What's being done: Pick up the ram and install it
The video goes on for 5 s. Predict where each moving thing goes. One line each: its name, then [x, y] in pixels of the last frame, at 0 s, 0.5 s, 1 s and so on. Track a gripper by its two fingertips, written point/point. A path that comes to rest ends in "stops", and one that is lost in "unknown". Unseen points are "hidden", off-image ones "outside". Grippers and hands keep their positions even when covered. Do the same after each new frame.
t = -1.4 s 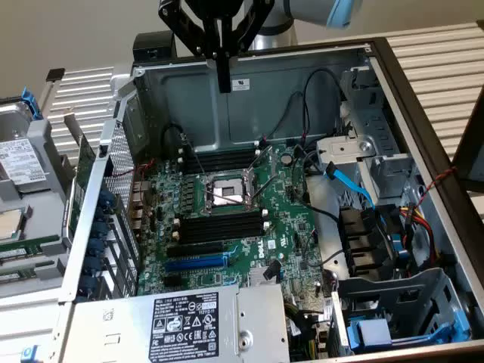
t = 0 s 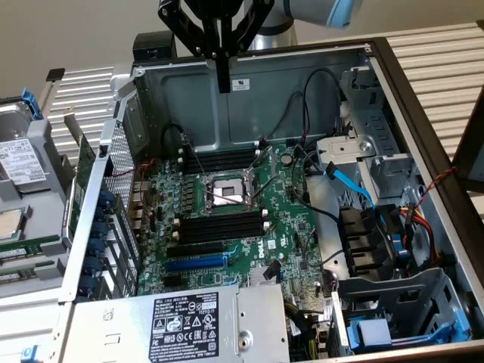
black robot gripper: [222, 92]/[228, 92] [215, 94]/[220, 94] [207, 96]/[213, 96] [198, 98]/[204, 98] [187, 101]/[193, 101] [176, 104]/[182, 104] [163, 108]/[169, 107] [145, 113]/[151, 112] [126, 118]/[132, 117] [106, 123]/[112, 123] [88, 129]/[94, 129]

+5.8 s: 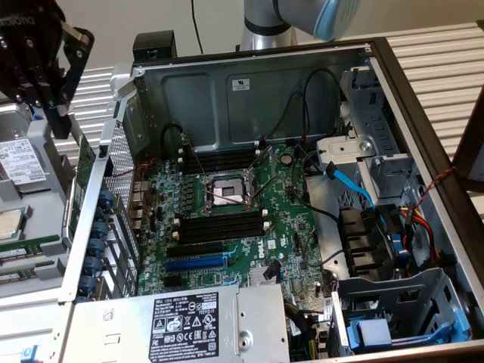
black robot gripper: [58, 139]/[64, 138] [43, 149]/[49, 148] [27, 159]/[33, 158] [11, 167]/[17, 166] [2, 172]/[8, 171] outside outside outside outside outside outside

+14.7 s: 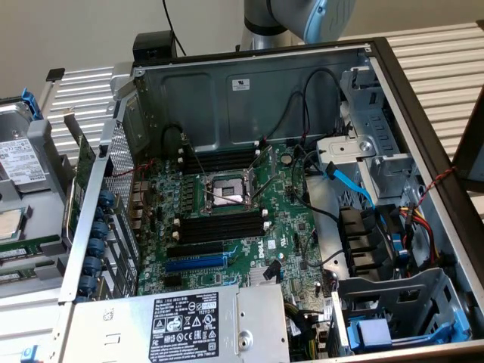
black robot gripper: outside outside outside outside [10, 228]/[4, 250] [12, 231]/[6, 253] [15, 237]/[9, 258] [18, 244]/[12, 263] [21, 250]/[15, 268] [24, 255]/[18, 272] [26, 259]/[21, 277]

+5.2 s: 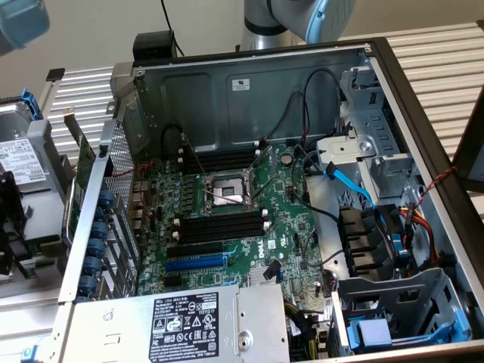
green RAM stick: [15, 274] [15, 274] [15, 274] [14, 275] [12, 266] [10, 254] [8, 242] [8, 228] [8, 213] [8, 198] [8, 188]
black robot gripper: [26, 260]/[22, 278] [26, 263]/[23, 277] [25, 266]/[23, 275] [24, 268]/[23, 273] [19, 259]/[18, 263] [12, 248]/[11, 251] [6, 237]/[5, 240] [3, 222]/[2, 225] [3, 207]/[2, 210] [4, 191]/[2, 194] [5, 181]/[3, 185]

